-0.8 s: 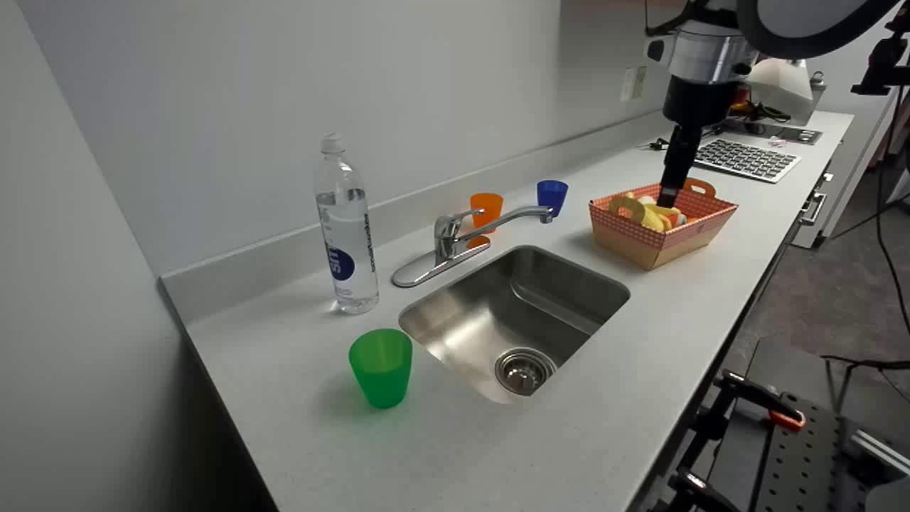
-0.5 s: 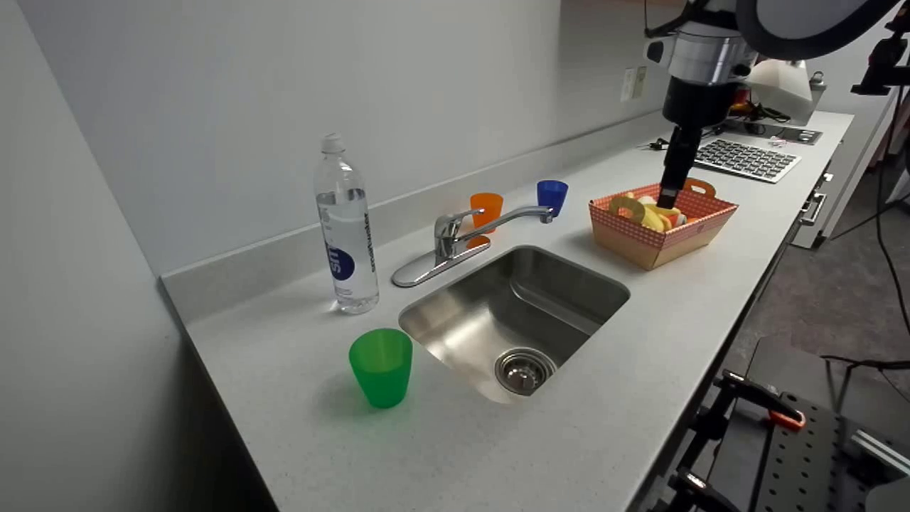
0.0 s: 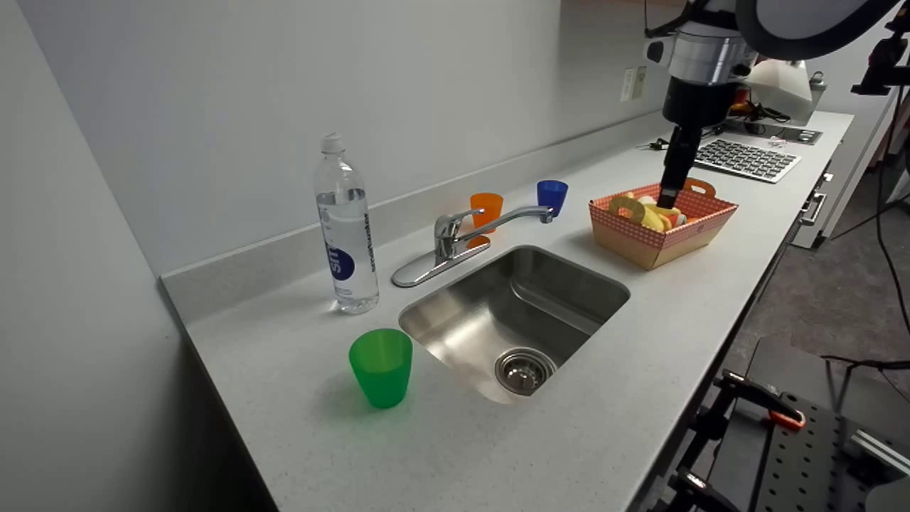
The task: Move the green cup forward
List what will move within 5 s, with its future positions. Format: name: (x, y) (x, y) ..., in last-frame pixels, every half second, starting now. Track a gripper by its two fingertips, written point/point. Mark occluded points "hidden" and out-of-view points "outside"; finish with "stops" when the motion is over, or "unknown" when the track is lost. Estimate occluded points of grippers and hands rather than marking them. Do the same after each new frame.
gripper: (673, 175)/(665, 204) (667, 180)/(656, 207) (641, 172)/(626, 195) (586, 181)/(572, 205) (557, 196)/(545, 222) (557, 196)/(544, 221) (546, 197)/(533, 222) (491, 232)/(469, 255) (440, 266)/(415, 295) (429, 289)/(406, 321) (420, 296)/(398, 331)

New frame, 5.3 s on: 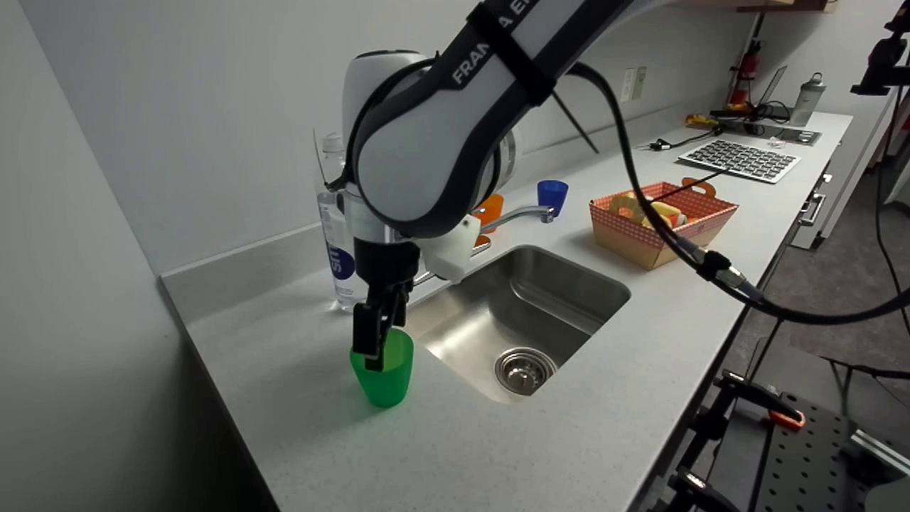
green plastic cup: (381, 368) (358, 374) (344, 370) (379, 397) (448, 393) (507, 385) (534, 411) (540, 442) stops
gripper: (398, 324)/(377, 365) (369, 359)/(358, 382) (360, 362)/(359, 365) (390, 390)/(389, 394) (452, 383)/(453, 386) (502, 378)/(503, 381) (519, 403)/(521, 406) (508, 404)/(529, 434) (491, 377)/(527, 430) (466, 353)/(503, 404) unknown

